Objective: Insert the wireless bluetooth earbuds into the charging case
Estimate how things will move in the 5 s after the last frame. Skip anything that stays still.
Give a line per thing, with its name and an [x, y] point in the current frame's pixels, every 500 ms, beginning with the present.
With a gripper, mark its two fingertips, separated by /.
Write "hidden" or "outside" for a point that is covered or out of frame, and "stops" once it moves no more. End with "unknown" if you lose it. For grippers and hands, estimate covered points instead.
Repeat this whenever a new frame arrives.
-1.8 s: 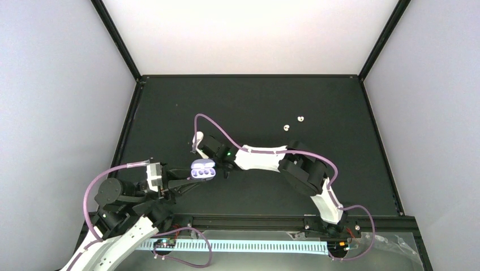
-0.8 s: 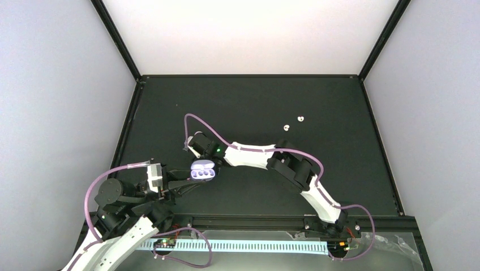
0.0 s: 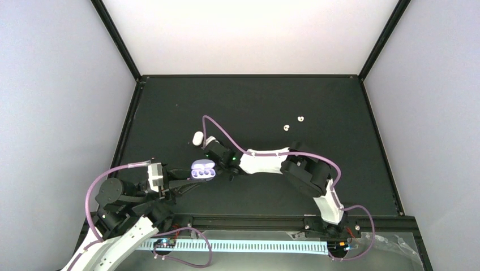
right gripper: [211, 164]/[216, 169] [230, 165]/[234, 170] [237, 167]/[241, 172] [235, 168]/[241, 175] [234, 165]/[241, 173] [234, 159]/[240, 168] [236, 159]/[241, 166] [235, 160]/[240, 167] [235, 162]/[240, 168] stops

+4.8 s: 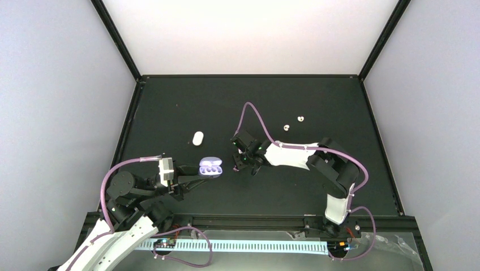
lavender charging case: [211, 167] [211, 167] [211, 167] [211, 167] [213, 166] [214, 166] [215, 166] [215, 166] [215, 166] [228, 161] [240, 155]
shiny purple earbud: [235, 168] [232, 171] [234, 172] [245, 172] [250, 170] hidden hidden hidden hidden hidden [264, 173]
left gripper: [211, 168]/[211, 178] [211, 168]/[211, 178] [212, 168]/[212, 178] [212, 168]/[212, 178] [214, 167]/[214, 177] [215, 167]/[215, 177] [216, 167]/[216, 177] [216, 167]/[216, 177] [216, 167]/[216, 177] [228, 161]/[229, 171] [241, 156]/[242, 165]
right gripper: [234, 163]/[239, 170] [230, 166]/[236, 171] [231, 169]/[237, 172] [242, 169]/[247, 171] [251, 164]/[255, 168] [250, 169]/[255, 175] [246, 169]/[250, 175] [244, 166]/[249, 171] [244, 159]/[248, 161] [252, 164]/[256, 167] [261, 169]/[264, 173]

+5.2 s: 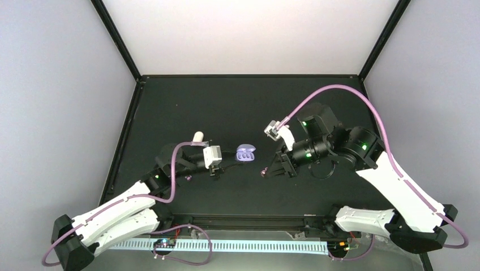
lavender charging case: [245, 153] [250, 153] [255, 153] [256, 153] [257, 153] [257, 154] [257, 154] [258, 154] [259, 153] [261, 152] [264, 151]
shiny purple earbud: [264, 173] [260, 168] [256, 162] [255, 160] [254, 158] [253, 158] [253, 158] hidden hidden hidden hidden
left gripper: [246, 153]/[247, 162] [249, 153]/[251, 162] [253, 153]/[255, 161] [254, 153]/[257, 161] [255, 153]/[257, 162] [255, 153]/[258, 162] [256, 153]/[258, 162] [257, 153]/[259, 162] [258, 153]/[260, 162] [261, 152]/[263, 161] [263, 151]/[265, 160]
right gripper: [265, 171]/[267, 176] [260, 166]/[262, 171] [255, 160]/[257, 165] [254, 158]/[256, 163] [253, 157]/[255, 162] [252, 156]/[255, 162] [252, 156]/[254, 162] [253, 156]/[255, 161] stops

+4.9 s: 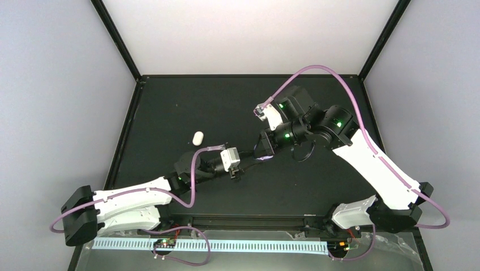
lavender charging case: [263, 151] [264, 150] [264, 149] [264, 148] [265, 147] [264, 148] [260, 152] [250, 159] [243, 161] stops
shiny purple earbud: hidden hidden hidden hidden [268, 148] [268, 148] [266, 153] [255, 160] [247, 164] stops
left gripper: [263, 151]/[265, 161] [263, 150]/[265, 159] [263, 150]/[265, 159] [263, 149]/[265, 158] [264, 148]/[265, 157] [264, 149]/[265, 158] [260, 154]/[261, 163] [250, 160]/[249, 170] [243, 163]/[242, 173] stops
right gripper: [253, 153]/[256, 158] [253, 150]/[256, 156] [253, 148]/[257, 152] [253, 146]/[257, 151] [255, 143]/[258, 147] [263, 139]/[268, 144] [285, 147]/[286, 155] [277, 150]/[275, 161] [262, 157]/[262, 169] [256, 161]/[256, 173] [254, 163]/[255, 174]

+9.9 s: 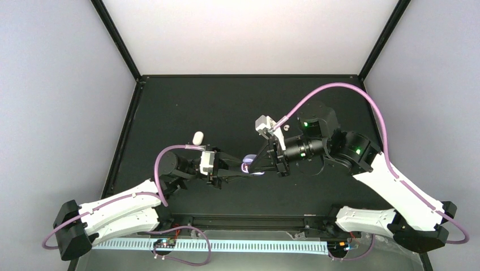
left gripper: [252, 165]/[251, 176] [252, 165]/[251, 176] [252, 165]/[251, 176] [253, 165]/[251, 176] [254, 165]/[252, 176] [257, 166]/[254, 177] [259, 167]/[256, 177] stops
right gripper: [248, 168]/[250, 172] [248, 166]/[250, 172] [249, 164]/[250, 171] [252, 164]/[252, 173] [257, 164]/[259, 176] [264, 160]/[269, 179] [259, 161]/[264, 177] [256, 162]/[260, 175] [254, 165]/[257, 173] stops

